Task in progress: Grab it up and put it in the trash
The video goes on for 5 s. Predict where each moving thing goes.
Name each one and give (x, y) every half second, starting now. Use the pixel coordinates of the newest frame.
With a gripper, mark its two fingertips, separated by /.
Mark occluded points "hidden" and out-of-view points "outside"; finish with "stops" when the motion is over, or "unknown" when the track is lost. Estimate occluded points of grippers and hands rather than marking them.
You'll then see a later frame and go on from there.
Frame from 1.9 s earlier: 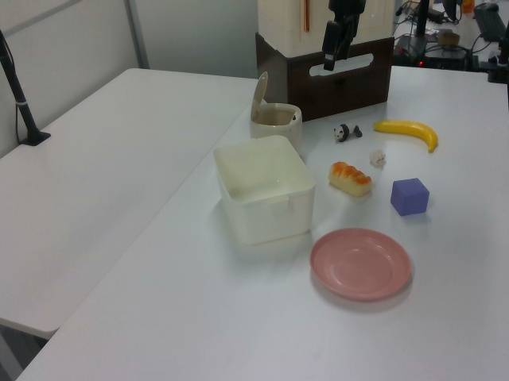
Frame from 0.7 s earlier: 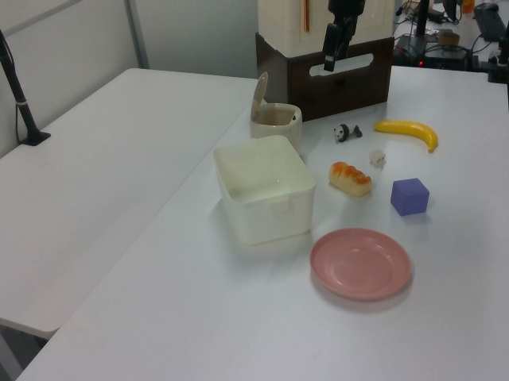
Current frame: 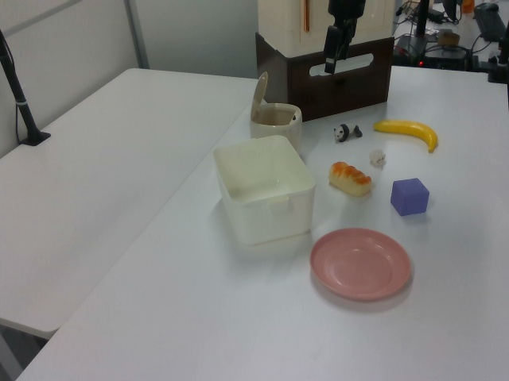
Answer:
gripper: (342, 60)/(330, 72) (342, 60)/(330, 72) (342, 60)/(330, 72) (342, 60)/(330, 72) (342, 61)/(331, 74) (352, 77)/(346, 86) (378, 88)/(371, 105) (382, 112)/(377, 129) (366, 142)/(363, 160) (367, 145)/(364, 163) (379, 141)/(377, 159)

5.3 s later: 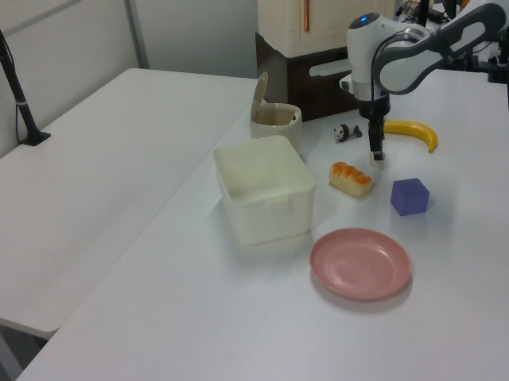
white crumpled paper ball: (377, 158) (377, 158) (377, 158) (377, 158) (377, 159) (376, 157) (359, 133) (327, 103) (295, 93) (282, 102) hidden
gripper: (381, 140)/(380, 159) (384, 141)/(383, 160) (384, 143)/(383, 161) (380, 145)/(379, 161) (380, 152)/(380, 160) (379, 154)/(379, 156) (366, 134)/(365, 136) (336, 93)/(335, 94) (295, 92)/(294, 94) (287, 103)/(285, 106) (292, 93)/(282, 109)

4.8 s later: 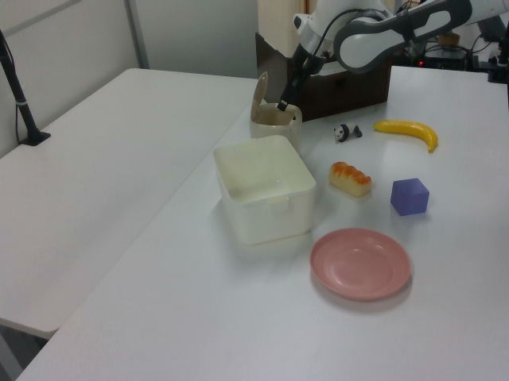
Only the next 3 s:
gripper: (290, 97)/(282, 108) (297, 85)/(287, 101) (338, 63)/(330, 79) (351, 44)/(342, 56) (352, 45)/(339, 55) (354, 50)/(341, 60) (359, 54)/(346, 65)

